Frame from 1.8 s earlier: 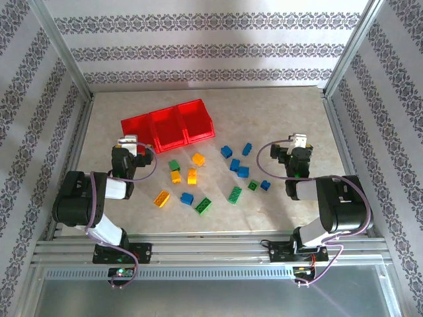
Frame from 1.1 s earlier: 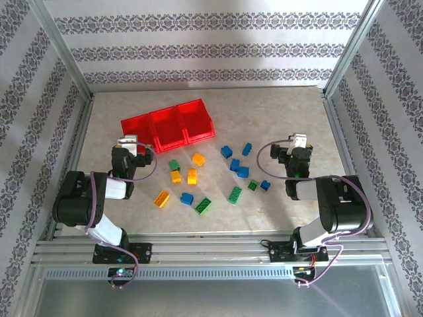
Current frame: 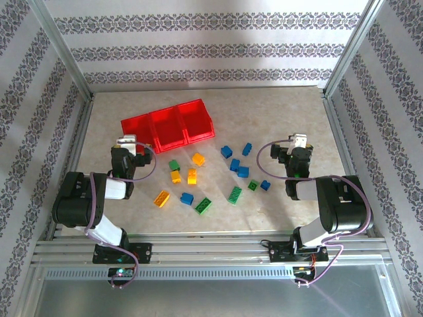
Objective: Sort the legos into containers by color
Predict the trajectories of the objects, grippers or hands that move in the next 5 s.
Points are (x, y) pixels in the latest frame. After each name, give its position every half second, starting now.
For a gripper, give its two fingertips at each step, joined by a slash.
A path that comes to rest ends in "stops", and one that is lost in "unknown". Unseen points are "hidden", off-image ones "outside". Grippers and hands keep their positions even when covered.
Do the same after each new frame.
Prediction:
red three-compartment tray: (168, 129) (168, 129) (168, 129) (168, 129) (178, 127) (192, 125) (200, 123) stops
robot's left gripper: (123, 145)/(146, 145) (113, 141)/(137, 137) (130, 127)/(152, 121) (144, 130)/(165, 125) (159, 130)/(171, 128) (176, 128)/(187, 127) (183, 124)/(192, 124) (182, 125)/(193, 125) (177, 122)/(195, 121) (159, 126)/(182, 123) (141, 148)/(164, 142)
robot's right gripper: (279, 142)/(302, 144) (284, 139)/(308, 142) (282, 139)/(307, 144) (276, 146)/(300, 151) (272, 153)/(293, 158) (259, 152)/(276, 158) (245, 145)/(259, 150) (243, 146)/(254, 150) (246, 148)/(251, 150) (250, 153)/(254, 154) (243, 137)/(247, 138)

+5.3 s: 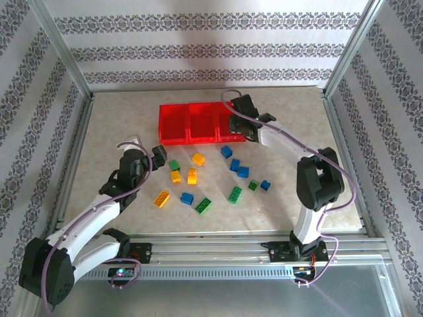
robot's left gripper: (137, 154)/(160, 147) (135, 160)/(156, 152) (136, 163)/(157, 155) (136, 166)/(156, 157) (138, 169)/(159, 161) (144, 167)/(165, 159) (145, 167)/(165, 159) stops
robot's right gripper: (236, 124)/(239, 124) (231, 122)/(235, 122) (229, 123)/(237, 123) (234, 126)/(244, 126) (258, 165)/(268, 167) (263, 178)/(277, 183) (264, 181)/(277, 187) (264, 184)/(275, 189) (265, 186)/(272, 189) (262, 180)/(268, 183) (248, 150)/(255, 151)

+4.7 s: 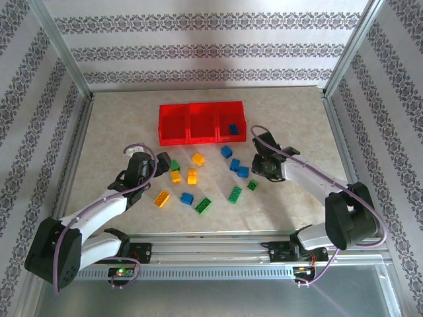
robot's left gripper: (144, 164)/(165, 156) (144, 163)/(164, 155) (142, 162)/(163, 154) (142, 164)/(163, 157) (142, 166)/(163, 159) (148, 166)/(169, 160) (154, 169)/(175, 165) (160, 173)/(179, 170) (167, 173)/(185, 173) (166, 176)/(180, 176) (166, 179)/(176, 179)
robot's right gripper: (258, 169)/(264, 171) (243, 141)/(249, 142) (230, 124)/(236, 125) (223, 122)/(230, 123) (221, 121)/(231, 122) (224, 123)/(235, 125) (228, 135)/(245, 138) (240, 150)/(263, 155) (245, 150)/(268, 156) stops

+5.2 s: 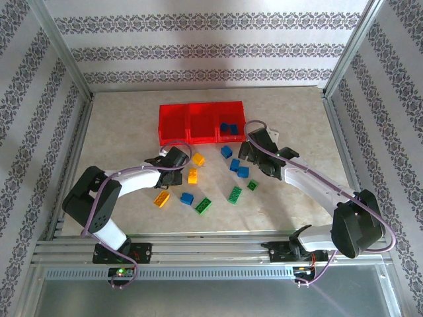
robot's left gripper: (168, 178)/(175, 178) (166, 167)/(173, 166) (169, 141)/(176, 141) (169, 123)/(176, 122) (168, 125)/(177, 125) (165, 126)/(176, 125) (154, 141)/(170, 138) (153, 161)/(176, 158) (159, 167)/(181, 164) (162, 169)/(181, 166) (166, 166)/(180, 164)
robot's right gripper: (247, 150)/(269, 157) (246, 151)/(269, 158) (246, 155)/(268, 163) stops

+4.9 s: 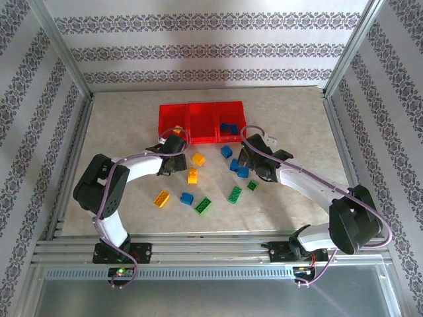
robot's left gripper: (165, 166)/(181, 164) (168, 165)/(175, 164) (169, 166)/(176, 165) (182, 138)/(189, 137) (193, 122)/(200, 122) (196, 122)/(203, 122) (198, 125)/(206, 125) (200, 124)/(209, 124) (189, 119)/(205, 118) (168, 130)/(191, 127) (148, 150)/(172, 146)
robot's right gripper: (246, 158)/(268, 165) (245, 160)/(268, 167) (245, 160)/(268, 167) (245, 159)/(268, 167) (245, 158)/(268, 166) (246, 157)/(268, 165) (247, 159)/(269, 167) (249, 161)/(272, 169) (249, 160)/(272, 168) (244, 170)/(265, 175) (236, 171)/(255, 174)

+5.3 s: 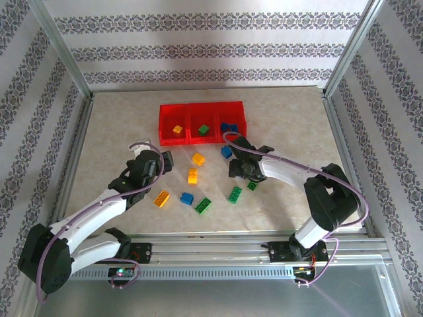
robot's right gripper: (235, 172)/(253, 174) (236, 176)/(251, 177) (237, 172)/(251, 174) (239, 173)/(248, 174) (240, 165)/(249, 166) (231, 135)/(240, 135) (228, 121)/(235, 121) (227, 117)/(235, 117) (226, 115)/(237, 115) (227, 115)/(240, 115) (225, 136)/(248, 137)

